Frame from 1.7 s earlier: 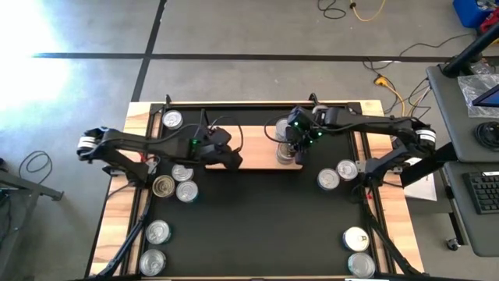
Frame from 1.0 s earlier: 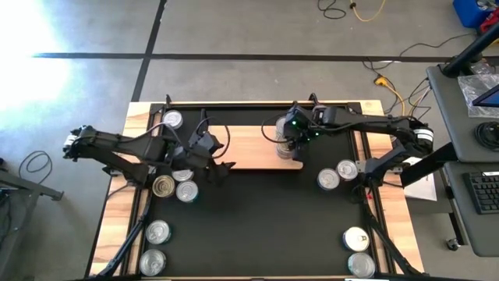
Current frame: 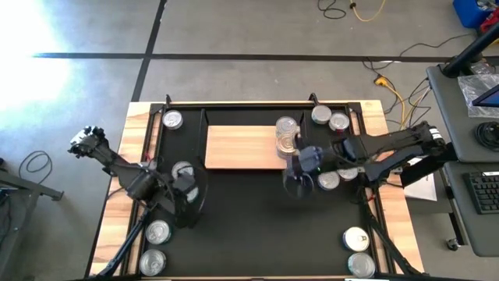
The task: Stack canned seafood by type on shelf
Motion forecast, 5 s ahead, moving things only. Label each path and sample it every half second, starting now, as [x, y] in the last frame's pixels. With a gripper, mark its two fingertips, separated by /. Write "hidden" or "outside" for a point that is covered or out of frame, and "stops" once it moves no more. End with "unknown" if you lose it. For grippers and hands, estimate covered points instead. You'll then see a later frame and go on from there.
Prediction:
silver can with teal label: [187, 192] [187, 192] [189, 192] [207, 196] [216, 202] [216, 202] [230, 207] [234, 208] [253, 211] [259, 212] [261, 217]
left gripper: [186, 212]/[198, 192] [185, 206]/[197, 188] [186, 202]/[197, 185] [203, 207]/[214, 188] [203, 214]/[214, 194] [202, 214]/[211, 196] [216, 218]/[224, 198] [220, 220]/[229, 200] [234, 229]/[240, 210] [239, 226]/[244, 206] [247, 222]/[251, 202]
right gripper: [292, 174]/[288, 155] [295, 190]/[305, 175] [295, 196]/[313, 183] [292, 188]/[309, 176] [290, 190]/[304, 178] [284, 195]/[297, 184] [283, 196]/[296, 186] [278, 215]/[282, 200] [275, 222]/[276, 206] [271, 225]/[272, 208] [268, 224]/[269, 206]

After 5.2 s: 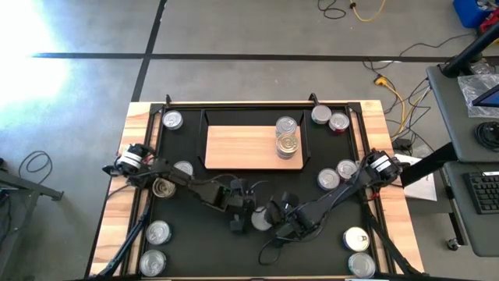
silver can with teal label: [262, 219] [263, 219] [267, 222] [268, 225] [267, 226] [263, 226] [263, 226] [263, 226] [263, 227] [265, 227] [268, 227]
left gripper: [249, 220]/[254, 201] [241, 235]/[247, 215] [250, 227]/[256, 207] [256, 225]/[260, 205] [254, 228]/[259, 208] [247, 232]/[253, 211] [250, 231]/[256, 209] [257, 234]/[262, 213] [258, 237]/[264, 215] [260, 238]/[267, 216] [263, 238]/[269, 216]
right gripper: [267, 223]/[267, 205] [265, 224]/[265, 206] [270, 231]/[270, 212] [271, 233]/[272, 214] [271, 231]/[271, 213] [271, 230]/[271, 211] [273, 233]/[273, 214] [269, 231]/[269, 211] [264, 228]/[264, 209] [266, 227]/[266, 207] [275, 229]/[274, 208]

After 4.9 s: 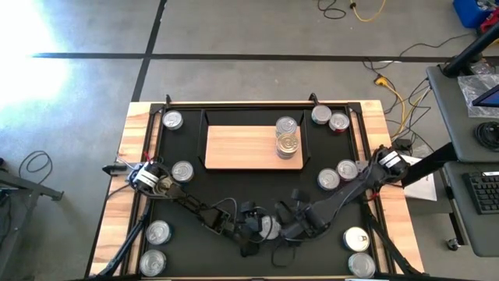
silver can with teal label: [269, 227] [267, 227] [266, 227] [263, 227] [261, 224] [259, 215] [250, 194] [240, 167] [237, 152] [242, 155] [245, 147]
left gripper: [264, 238]/[270, 216] [262, 238]/[268, 216] [262, 238]/[268, 216] [260, 238]/[266, 216] [259, 235]/[265, 214] [256, 226]/[263, 204] [247, 204]/[254, 183] [238, 178]/[243, 157] [235, 163]/[239, 142] [240, 165]/[244, 144] [244, 157]/[247, 137]
right gripper: [278, 227]/[277, 206] [267, 233]/[266, 213] [273, 232]/[272, 211] [270, 234]/[270, 213] [270, 231]/[269, 211] [274, 222]/[273, 201] [278, 212]/[279, 193] [280, 212]/[281, 192] [279, 209]/[281, 191] [266, 195]/[269, 176] [267, 170]/[268, 153]

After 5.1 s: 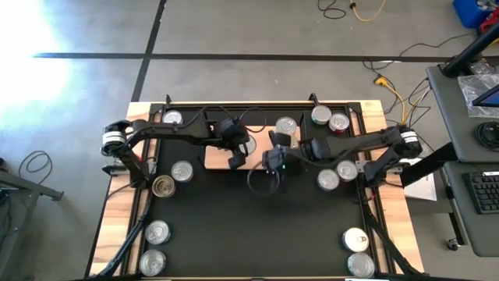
silver can with teal label: [246, 145] [246, 137] [247, 141] [248, 144] [248, 145] [247, 146] [248, 147] [250, 145] [253, 141] [257, 138] [261, 135]
left gripper: [245, 155]/[247, 135] [245, 148]/[247, 127] [246, 151]/[249, 131] [247, 155]/[249, 134] [245, 156]/[248, 135] [244, 157]/[247, 135] [242, 157]/[245, 134] [236, 152]/[239, 130] [219, 142]/[224, 124] [210, 140]/[217, 122] [204, 139]/[213, 121]
right gripper: [267, 165]/[267, 148] [266, 151]/[265, 135] [253, 150]/[254, 133] [250, 151]/[251, 133] [250, 153]/[251, 134] [250, 154]/[252, 135] [250, 155]/[252, 136] [251, 155]/[253, 135] [252, 151]/[255, 131] [256, 148]/[259, 128] [260, 145]/[264, 125]

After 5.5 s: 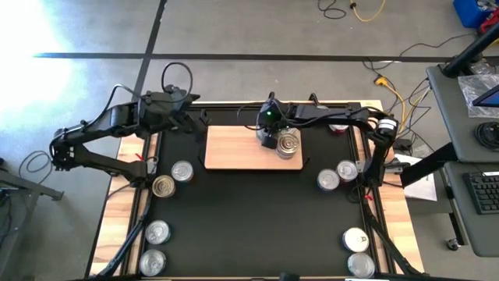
gold pull-tab can: [164, 187] [164, 187] [164, 187] [164, 187] hidden [164, 187] hidden hidden hidden hidden [225, 229]
left gripper: [197, 138]/[209, 119] [203, 144]/[214, 126] [200, 170]/[214, 154] [180, 196]/[194, 180] [174, 211]/[189, 192] [171, 210]/[186, 191] [169, 207]/[184, 189] [167, 203]/[181, 186] [168, 202]/[182, 185] [177, 207]/[190, 190] [204, 227]/[217, 209]
right gripper: [264, 141]/[268, 122] [271, 137]/[274, 119] [278, 157]/[278, 139] [285, 192]/[284, 175] [296, 223]/[298, 206] [303, 238]/[305, 220] [306, 237]/[307, 219] [308, 236]/[309, 218] stops

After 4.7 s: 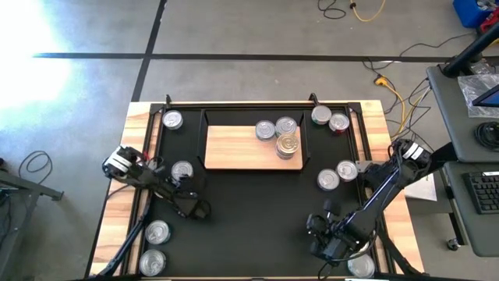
gold pull-tab can: hidden [225, 229] [240, 240] [252, 248] [252, 248] [252, 248] [251, 249] [249, 249] [247, 249] [250, 249] [253, 247]
left gripper: [182, 211]/[195, 194] [218, 238]/[232, 219] [221, 251]/[231, 232] [224, 261]/[231, 242] [230, 257]/[236, 237] [239, 259]/[244, 239] [233, 259]/[238, 238] [233, 258]/[239, 238] [239, 259]/[244, 238] [242, 259]/[247, 238] [242, 257]/[248, 236]
right gripper: [309, 233]/[310, 215] [308, 232]/[310, 215] [295, 240]/[296, 222] [281, 248]/[283, 230] [270, 253]/[271, 234] [263, 252]/[265, 231] [262, 250]/[264, 230] [260, 246]/[262, 225] [257, 241]/[259, 220] [259, 241]/[260, 220] [263, 242]/[262, 220]

